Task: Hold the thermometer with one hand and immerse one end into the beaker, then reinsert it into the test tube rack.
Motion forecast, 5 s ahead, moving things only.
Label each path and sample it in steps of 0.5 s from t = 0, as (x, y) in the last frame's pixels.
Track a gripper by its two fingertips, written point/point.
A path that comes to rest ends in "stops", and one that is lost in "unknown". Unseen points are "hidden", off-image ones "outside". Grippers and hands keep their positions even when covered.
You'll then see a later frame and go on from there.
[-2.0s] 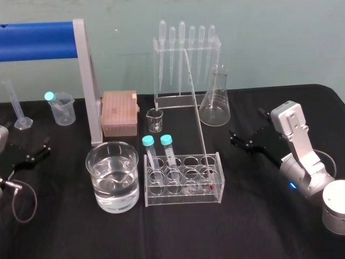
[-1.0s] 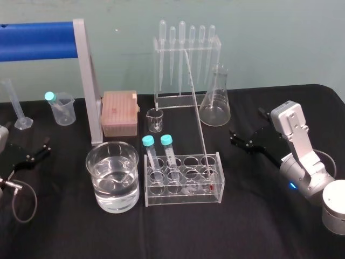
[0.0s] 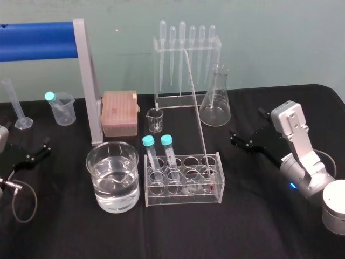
robot's right gripper: (230, 127)/(258, 110) (237, 83)/(268, 76) (209, 49)/(239, 43) (185, 63)/(214, 59) (174, 76)/(203, 71) (173, 80)/(201, 76) (172, 83)/(199, 79) (172, 83)/(199, 79) (176, 82)/(195, 79) (183, 82)/(189, 81) (186, 82)/(188, 81)

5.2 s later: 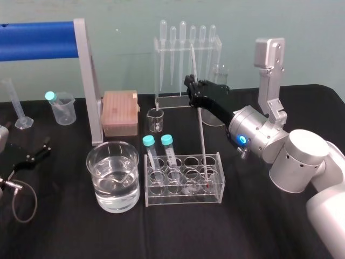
glass thermometer with red bulb: (200, 119) (200, 80) (185, 47) (143, 49) (118, 70) (103, 90) (104, 99) (103, 111) (103, 117) (103, 122) (103, 122)
robot's right gripper: (186, 78)/(189, 78) (191, 37)/(193, 37) outside outside (85, 24)/(86, 23) (80, 53)/(82, 51) (80, 61)/(82, 59) (78, 75)/(79, 73) (77, 87)/(79, 85) stops

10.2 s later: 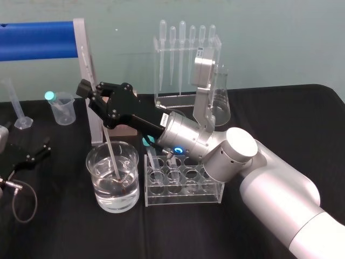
glass thermometer with red bulb: (103, 122) (101, 116) (104, 74) (161, 49) (194, 52) (202, 71) (210, 90) (209, 104) (204, 113) (202, 119) (204, 121)
robot's right gripper: (78, 87)/(79, 85) (77, 82)/(79, 80) (77, 37)/(79, 34) outside (210, 18)/(213, 16) (212, 45)/(214, 43) (204, 58)/(206, 56) (198, 69)/(200, 68) (189, 79)/(191, 78) (187, 85)/(189, 84) (190, 88)/(191, 86)

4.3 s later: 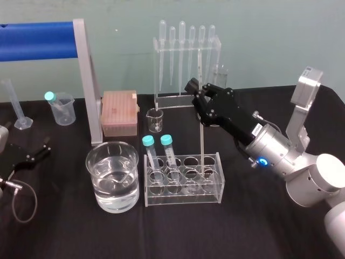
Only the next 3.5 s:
glass thermometer with red bulb: (202, 118) (203, 120) (204, 121) (204, 121) (199, 123) (192, 125) stops
robot's right gripper: (187, 83)/(189, 82) (189, 88)/(191, 86) (190, 88)/(191, 86) (189, 88)/(192, 85) (182, 90)/(194, 80) (178, 94)/(199, 77) (180, 93)/(202, 76) (231, 82)/(261, 70)

